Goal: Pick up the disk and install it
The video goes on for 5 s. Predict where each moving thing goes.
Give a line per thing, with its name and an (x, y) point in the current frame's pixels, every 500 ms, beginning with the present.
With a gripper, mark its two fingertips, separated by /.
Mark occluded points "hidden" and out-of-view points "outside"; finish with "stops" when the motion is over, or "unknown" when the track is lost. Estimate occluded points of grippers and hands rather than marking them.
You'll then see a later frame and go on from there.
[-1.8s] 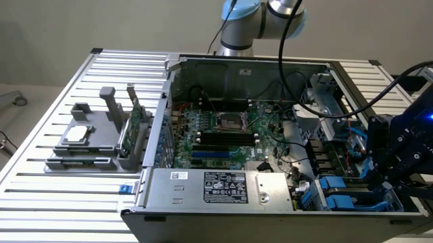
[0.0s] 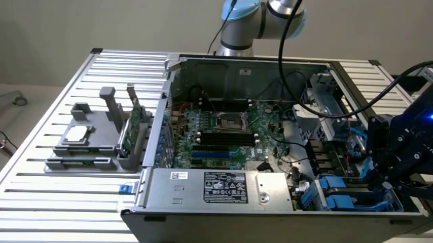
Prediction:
gripper: (373, 187)/(370, 182) (373, 187)/(370, 182) (371, 184)/(368, 179) (368, 180)/(365, 176) (367, 179)/(364, 175) (368, 179)/(364, 175) (370, 180)/(367, 176) (368, 179)/(365, 175) stops

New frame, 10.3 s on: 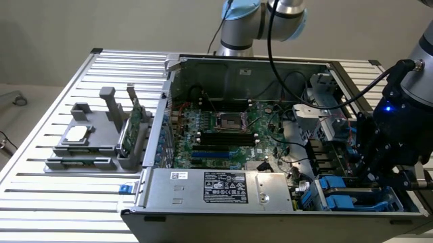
gripper: (364, 180)/(362, 176) (364, 180)/(362, 176) (364, 180)/(362, 176) (364, 181)/(362, 177) (364, 181)/(362, 177) (363, 181)/(361, 177) (363, 182)/(361, 178) (364, 182)/(361, 178) (365, 184)/(360, 175) (367, 184)/(361, 172) (373, 180)/(366, 167)

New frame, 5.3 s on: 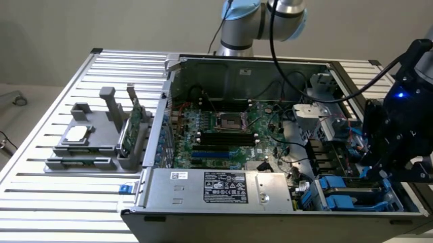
gripper: (375, 177)/(368, 165) (376, 176)/(369, 163) (373, 176)/(366, 164) (366, 177)/(359, 164) (358, 177)/(351, 164) (358, 177)/(351, 164) (358, 177)/(351, 164) (358, 177)/(351, 164) (351, 176)/(345, 164) (348, 171)/(342, 159) (346, 166)/(340, 154)

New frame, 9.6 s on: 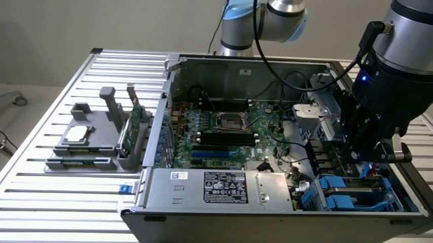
gripper: (348, 160)/(347, 157) (350, 161)/(348, 158) (350, 162)/(348, 159) (350, 163)/(348, 160) (352, 165)/(350, 162) (352, 168)/(350, 165) (353, 171)/(351, 168) (353, 173)/(352, 170) (354, 175)/(352, 172) stops

